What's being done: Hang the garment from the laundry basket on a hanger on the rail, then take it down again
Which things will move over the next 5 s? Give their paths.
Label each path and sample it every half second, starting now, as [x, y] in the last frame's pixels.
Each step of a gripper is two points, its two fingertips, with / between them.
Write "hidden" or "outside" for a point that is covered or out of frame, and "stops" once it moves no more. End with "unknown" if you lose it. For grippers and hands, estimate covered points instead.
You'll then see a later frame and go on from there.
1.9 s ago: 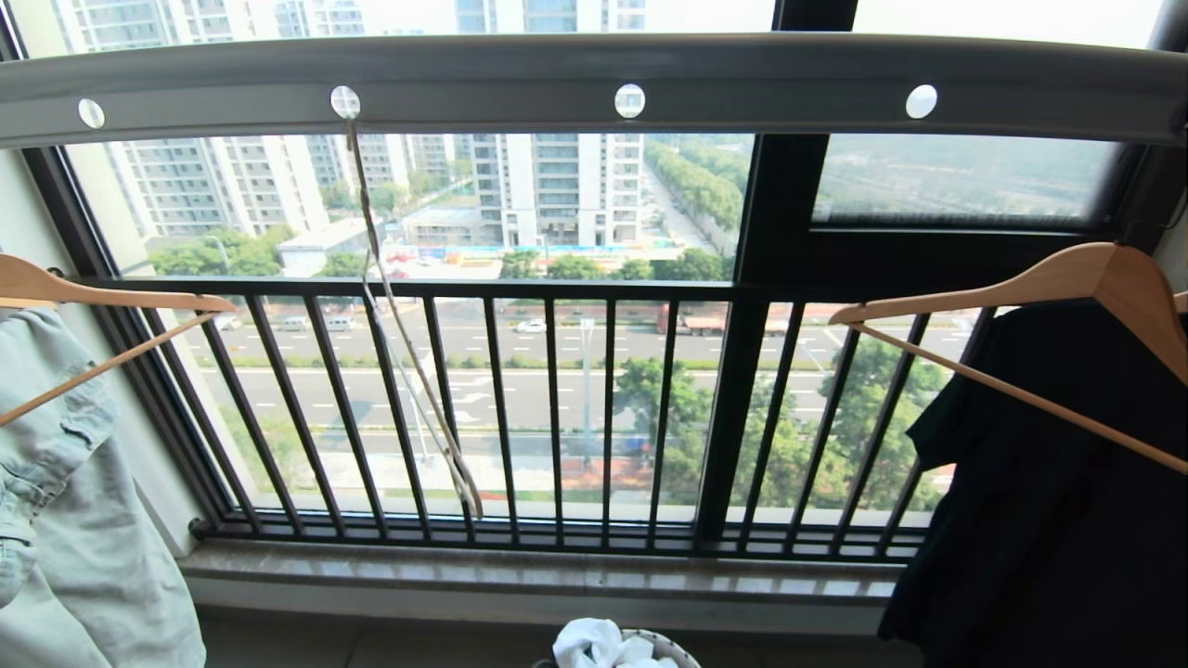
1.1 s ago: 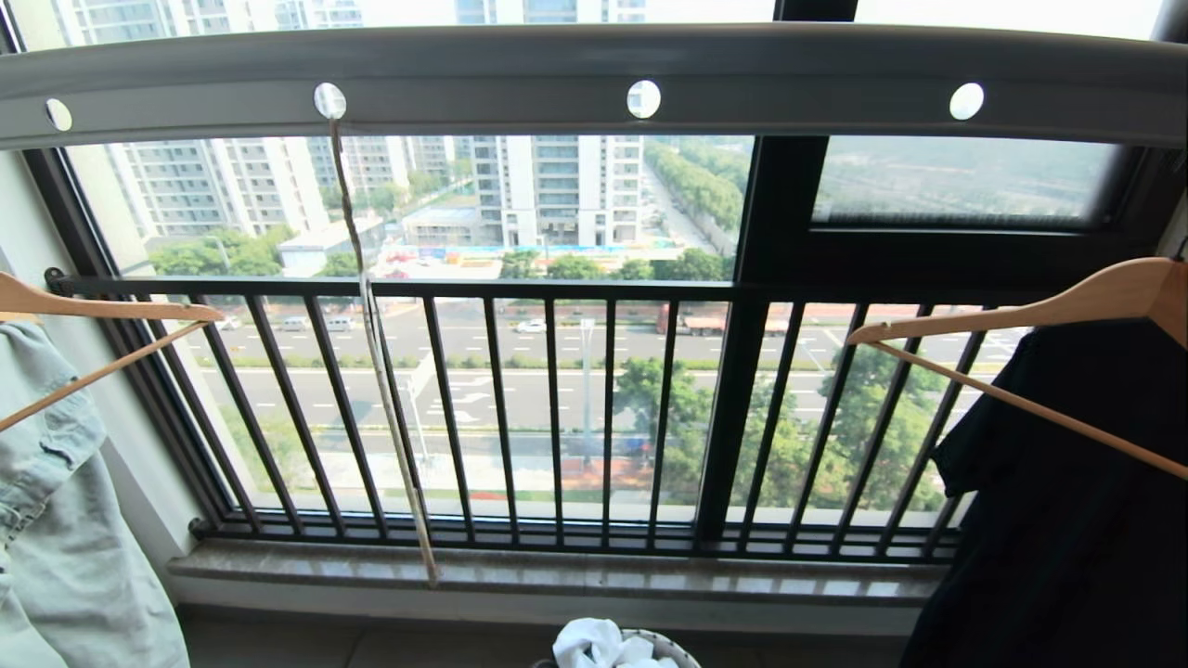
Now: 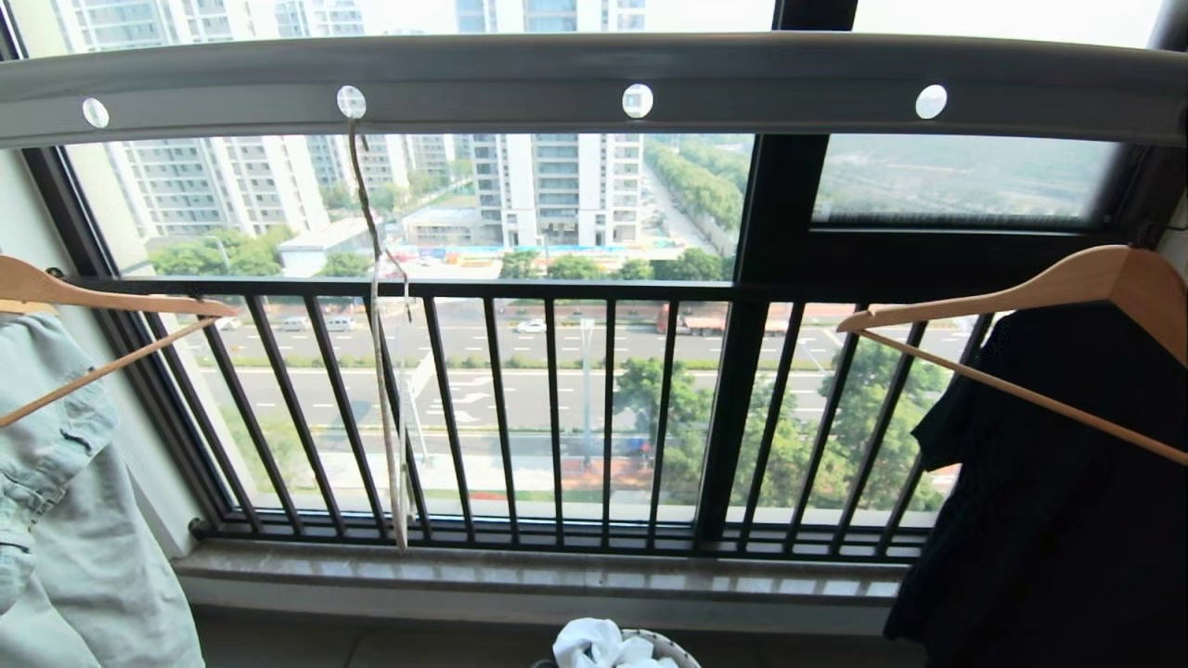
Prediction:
robot's left gripper: outside outside outside outside [185, 322]/[189, 321] [264, 345]/[307, 345] [259, 335]/[371, 338] [282, 333]/[417, 345] [300, 332]/[439, 345] [316, 321]/[454, 331] [298, 317]/[436, 323]

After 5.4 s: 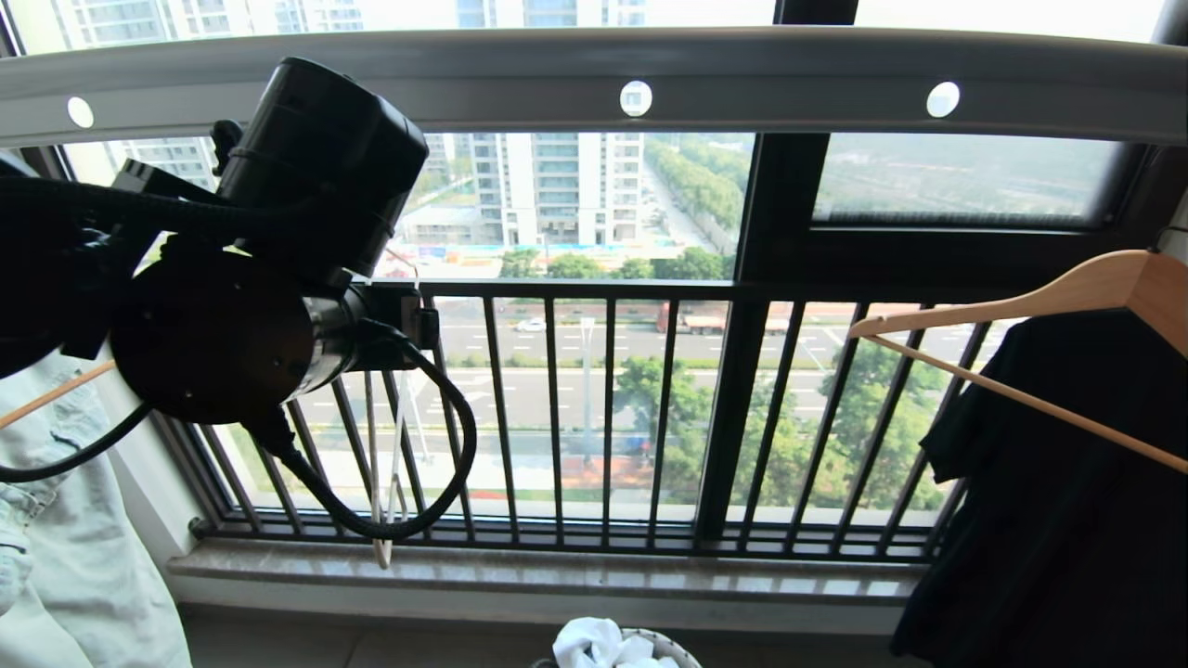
white wire hanger: [386, 353] [381, 350] [375, 347] [348, 345] [334, 341] [320, 340] [301, 335] [286, 328] [312, 346] [324, 324] [312, 335]
robot's left gripper: [288, 321]/[426, 322] [282, 344]/[420, 343] [308, 355]/[393, 355] [343, 352]/[352, 352] [335, 352]/[344, 352] [327, 348]/[337, 347] [314, 339]/[324, 339] [307, 336]/[317, 336] [330, 349]/[339, 349] [346, 328]/[355, 328] [356, 330]/[365, 330]

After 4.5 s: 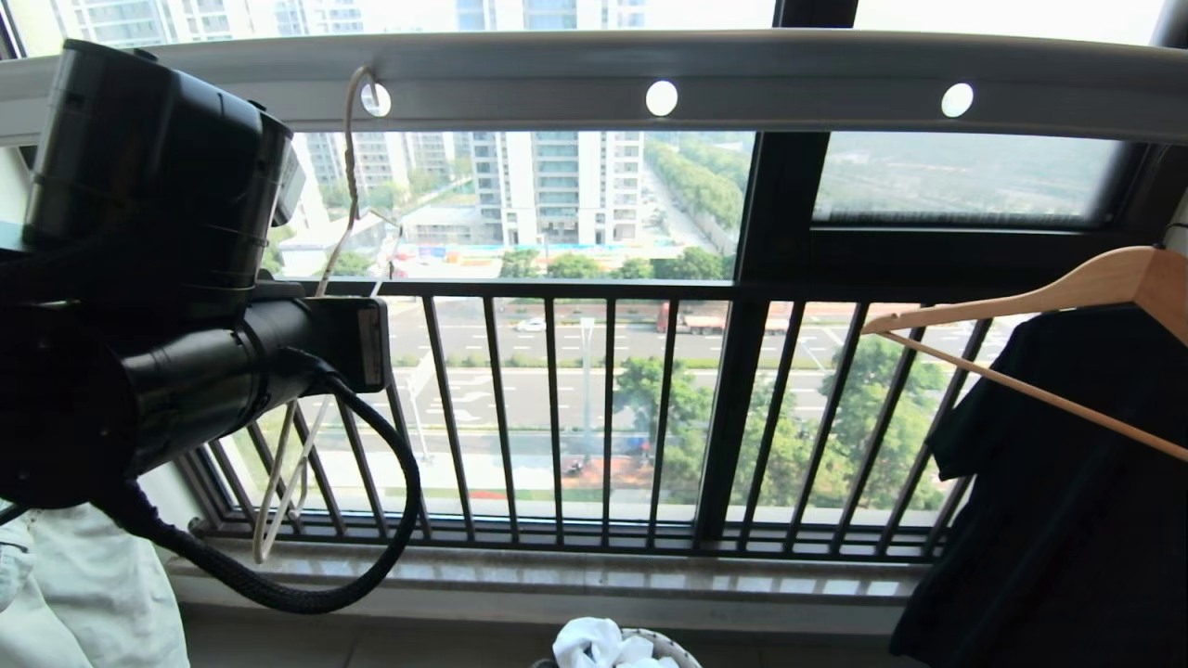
white wire hanger: [325, 323] [311, 336] [297, 348] [293, 372] [383, 446] [430, 468] [445, 475] [444, 474] [432, 463] [424, 456] [420, 455]
robot's left gripper: [347, 327]/[356, 327] [357, 330]/[366, 330] [309, 306]/[319, 305] [291, 391]/[301, 392] [329, 515]/[336, 521] [377, 533]/[383, 539] [386, 534]/[393, 540] [385, 533]/[392, 539] [373, 523]/[380, 529] [365, 519]/[371, 525] [364, 520]/[370, 526]

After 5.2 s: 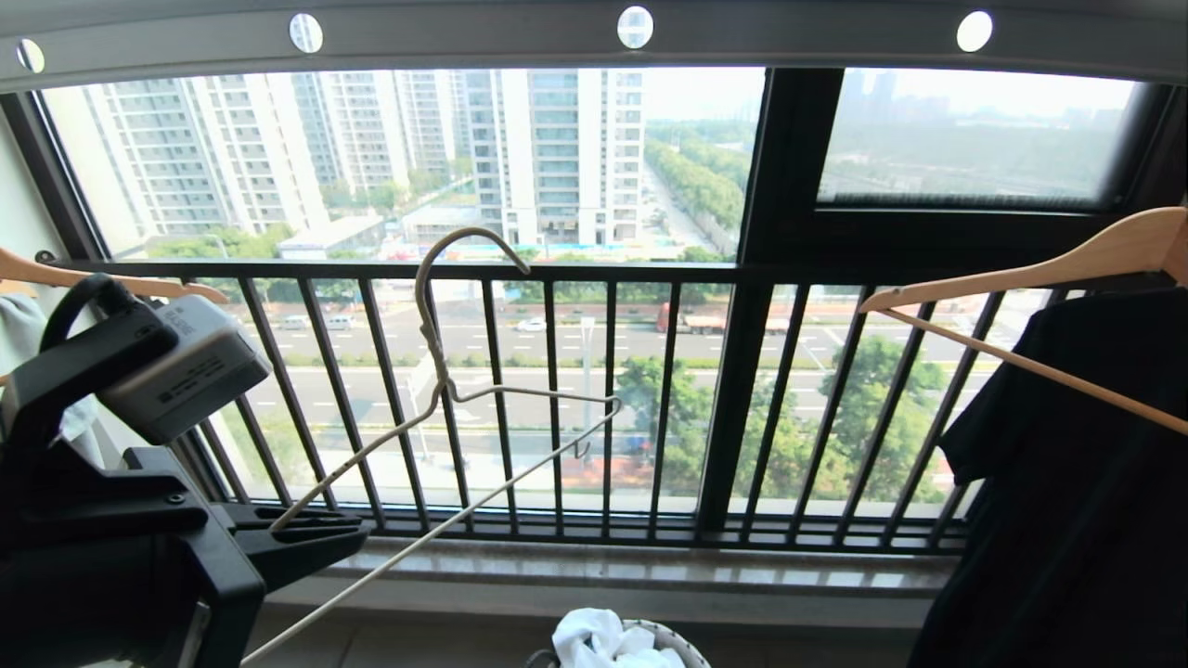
white wire hanger: [419, 455] [416, 452] [412, 447] [412, 435] [408, 423] [402, 419] [401, 419] [397, 418] [394, 417] [385, 412] [371, 403]
robot's left gripper: [363, 519]/[369, 526] [359, 518]/[365, 525] [356, 516]/[362, 523] [359, 503]/[366, 509] [359, 493]/[366, 499] [356, 490]/[363, 496] [355, 491]/[362, 497] [353, 491]/[360, 497] [347, 491]/[354, 497] [345, 508]/[350, 515] [324, 503]/[329, 511]

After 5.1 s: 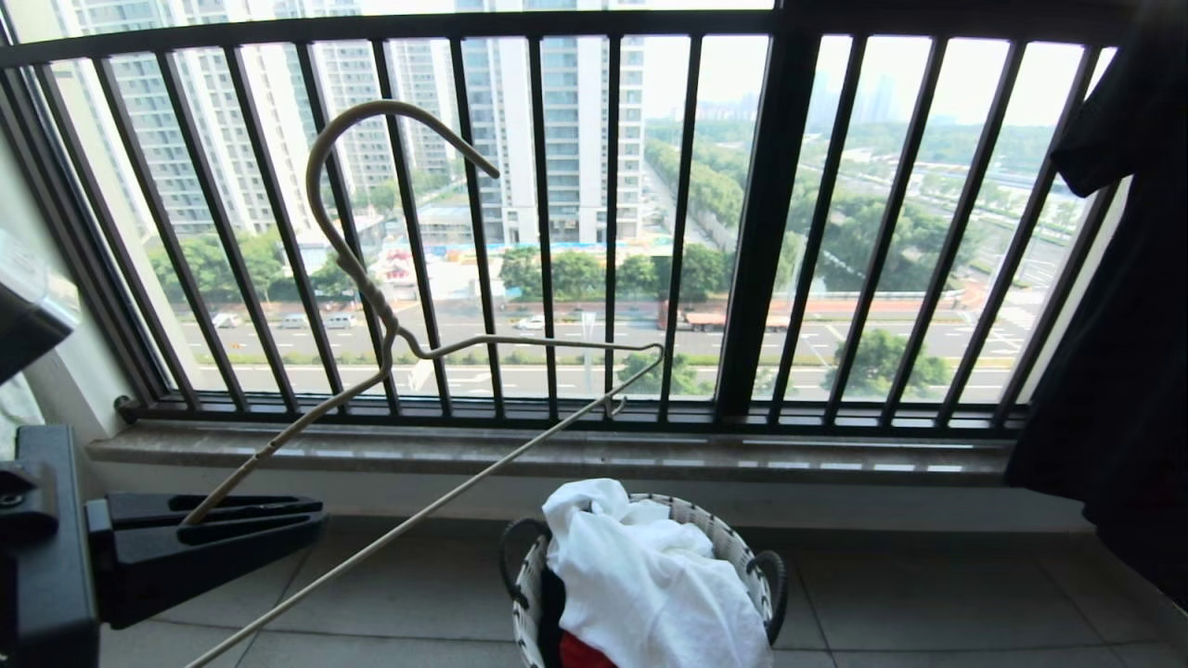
white wire hanger: [368, 401] [361, 401] [355, 400] [351, 398] [349, 395] [352, 406] [357, 407] [356, 394] [355, 353] [369, 355] [345, 342]
robot's left gripper: [323, 503]/[328, 511] [312, 507]/[318, 516] [312, 517]/[317, 526] [305, 515]/[310, 524] [306, 515]/[312, 524] [307, 523]/[313, 532] [312, 517]/[317, 526] [315, 520]/[320, 529] [331, 471]/[337, 479] [358, 471]/[364, 478] [345, 462]/[351, 469]

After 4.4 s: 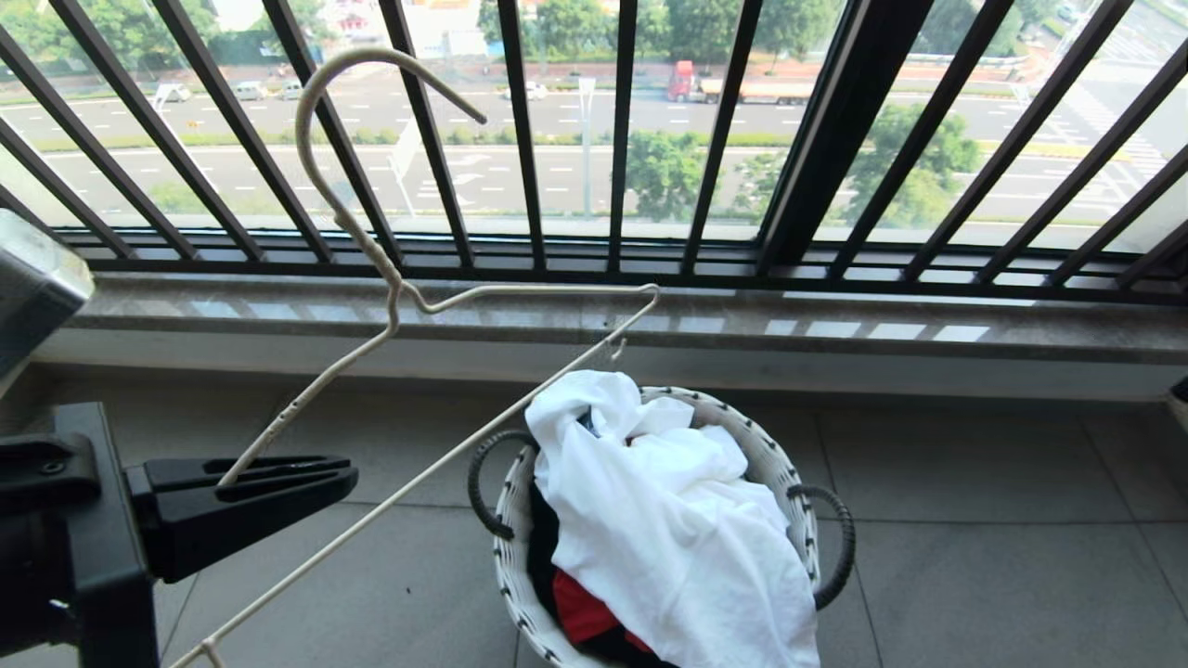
white wire hanger: [373, 358] [350, 345] [327, 332] [301, 318] [267, 299] [235, 272] [246, 261] [264, 254] [283, 262] [282, 259] [272, 253]
robot's left gripper: [349, 468]/[355, 476] [352, 470]/[358, 477] [331, 448]/[337, 456] [288, 442]/[294, 450] [249, 431]/[254, 440] [209, 404]/[214, 413] [240, 379]/[247, 385] [257, 363]/[264, 368] [273, 364]/[280, 369] [269, 361]/[276, 366] [259, 355]/[266, 360]
robot's right gripper: outside outside outside outside outside [1096, 397]/[1098, 397] [903, 378]/[905, 377] [767, 377]/[768, 377] [670, 387]/[671, 387] [608, 396]/[609, 395] [554, 415]/[590, 394]

